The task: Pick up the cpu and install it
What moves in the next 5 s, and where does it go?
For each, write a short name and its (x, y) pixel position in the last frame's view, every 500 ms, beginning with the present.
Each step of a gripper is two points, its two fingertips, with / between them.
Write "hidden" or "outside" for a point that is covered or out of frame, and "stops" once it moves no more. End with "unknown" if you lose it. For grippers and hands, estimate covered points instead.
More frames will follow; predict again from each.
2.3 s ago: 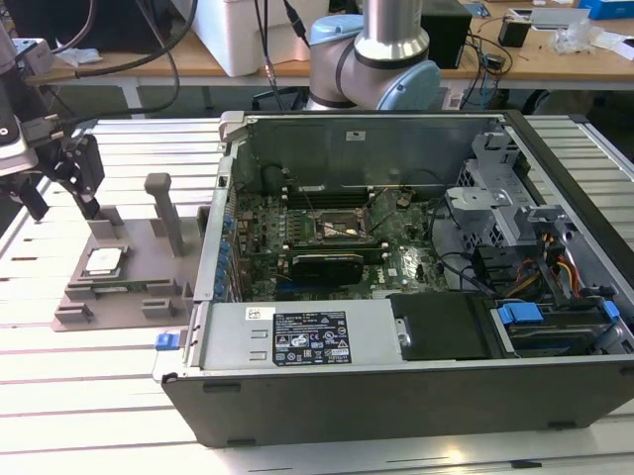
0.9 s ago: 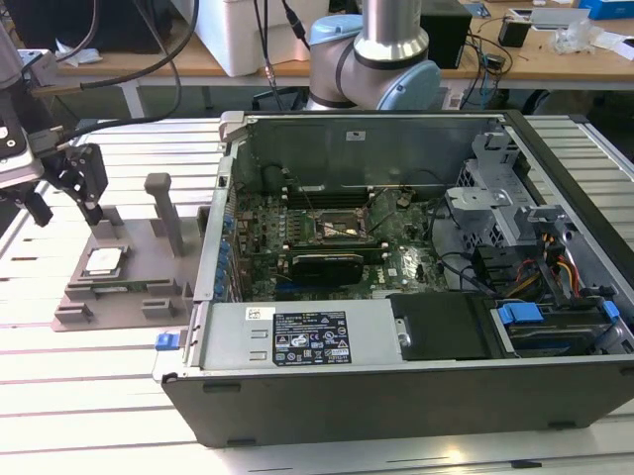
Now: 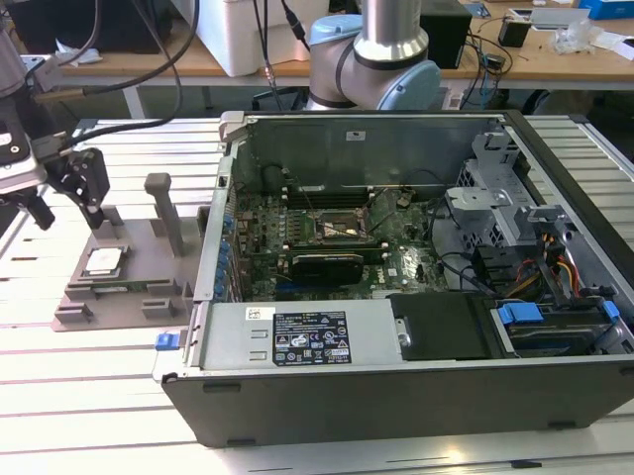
gripper: (97, 224)/(52, 224) (98, 227)/(53, 227) (99, 228)/(55, 228) (102, 228)/(58, 228) (106, 228)/(63, 228) (106, 228)/(63, 229) (107, 228)/(63, 229) (107, 229)/(64, 230) stops

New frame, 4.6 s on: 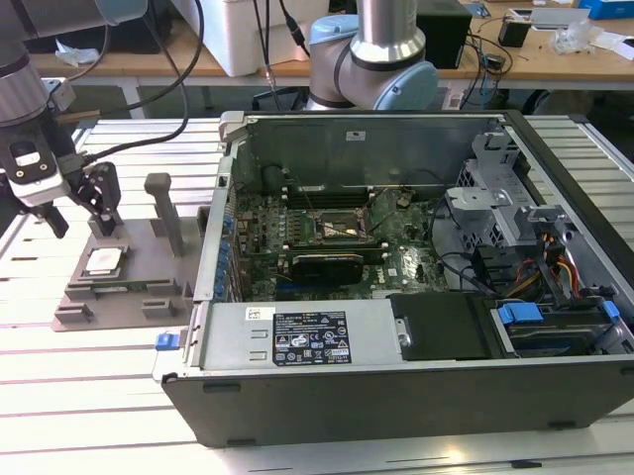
gripper: (108, 232)/(65, 233) (109, 233)/(66, 234) (109, 234)/(67, 235) (110, 236)/(68, 237) (111, 238)/(70, 239) (113, 241)/(71, 242) (114, 244)/(73, 245) (116, 248)/(76, 249) (118, 251)/(77, 252) stops

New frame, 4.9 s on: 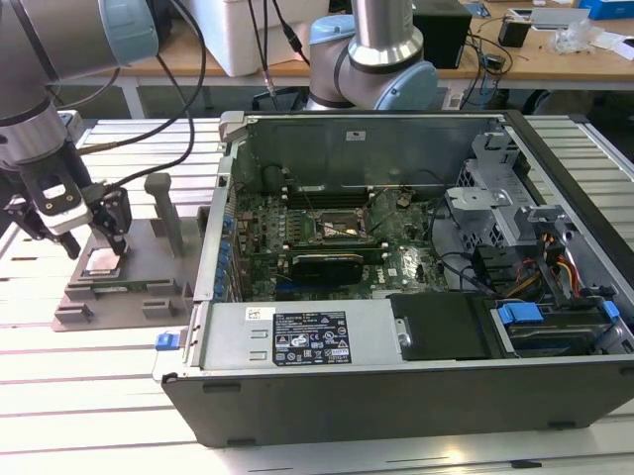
gripper: (119, 251)/(78, 254) (119, 251)/(78, 254) (119, 251)/(78, 255) (120, 253)/(79, 256) (122, 256)/(81, 260) (123, 257)/(83, 261) stops

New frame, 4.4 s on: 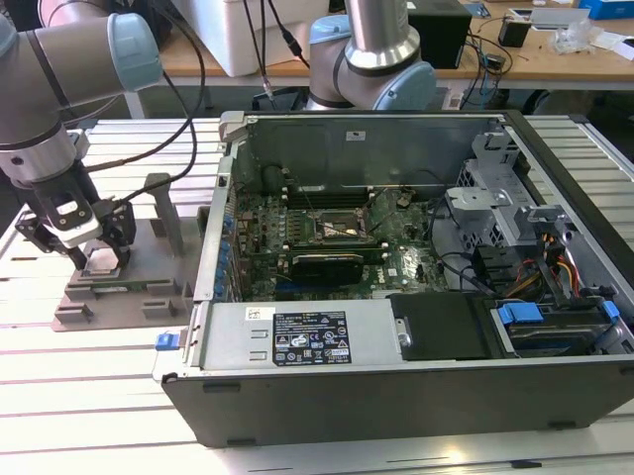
silver square CPU: (103, 260) (103, 260) (103, 260) (103, 260) (98, 253) (94, 247) (87, 237) (83, 231) (78, 224) (73, 216) (69, 209)
gripper: (123, 261)/(84, 266) (123, 262)/(84, 266) (120, 263)/(88, 266) (120, 263)/(88, 266) (117, 257)/(85, 261) (112, 248)/(79, 252) (109, 241)/(75, 244) (104, 232)/(69, 235) (100, 224)/(65, 227) (97, 217)/(61, 220) (93, 209)/(56, 213)

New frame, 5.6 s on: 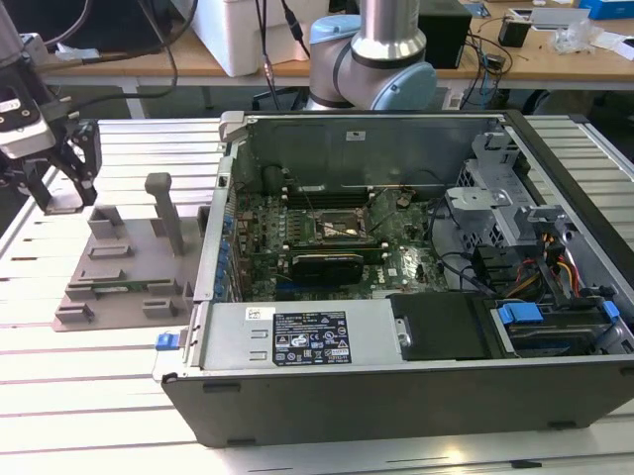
silver square CPU: (64, 202) (59, 191) (52, 181) (45, 169) (39, 160) (30, 144) (22, 129) (15, 117) (8, 106) (2, 89) (0, 75)
gripper: (89, 201)/(51, 205) (84, 191)/(45, 195) (80, 183)/(40, 186) (75, 174)/(35, 177) (68, 160)/(27, 163) (62, 147)/(19, 150) (55, 134)/(11, 137) (48, 119)/(3, 123) (42, 108)/outside (36, 96)/outside (27, 78)/outside

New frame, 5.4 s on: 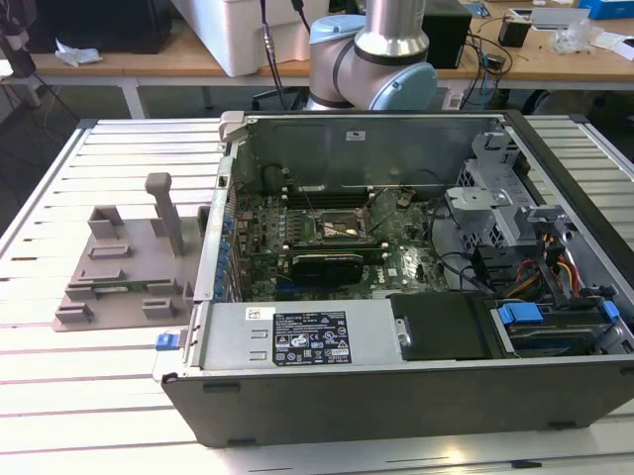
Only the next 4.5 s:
silver square CPU: (0, 69) (0, 69) (11, 71) (38, 77) (65, 82) (93, 87) (120, 92) (146, 96) (160, 98) (170, 100)
gripper: (27, 77)/outside (27, 77)/outside (32, 78)/outside (55, 80)/(7, 83) (94, 88)/(47, 90) (125, 93)/(79, 96) (156, 97)/(111, 100) (173, 101)/(129, 103) (187, 103)/(144, 106) (200, 106)/(156, 108)

